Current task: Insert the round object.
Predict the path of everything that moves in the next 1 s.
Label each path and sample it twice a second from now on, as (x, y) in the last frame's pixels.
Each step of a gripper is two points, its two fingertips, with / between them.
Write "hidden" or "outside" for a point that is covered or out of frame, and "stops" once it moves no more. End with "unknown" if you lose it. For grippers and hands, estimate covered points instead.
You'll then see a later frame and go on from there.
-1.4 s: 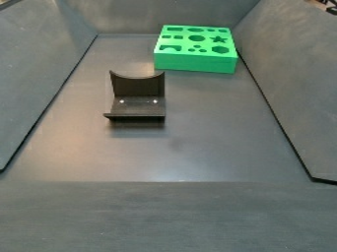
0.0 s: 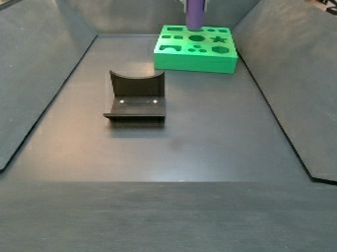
purple cylinder: (195, 10) (197, 22) (203, 28)
robot gripper: (186, 12)/(205, 12) (187, 23)/(207, 23) (193, 29)/(213, 30)

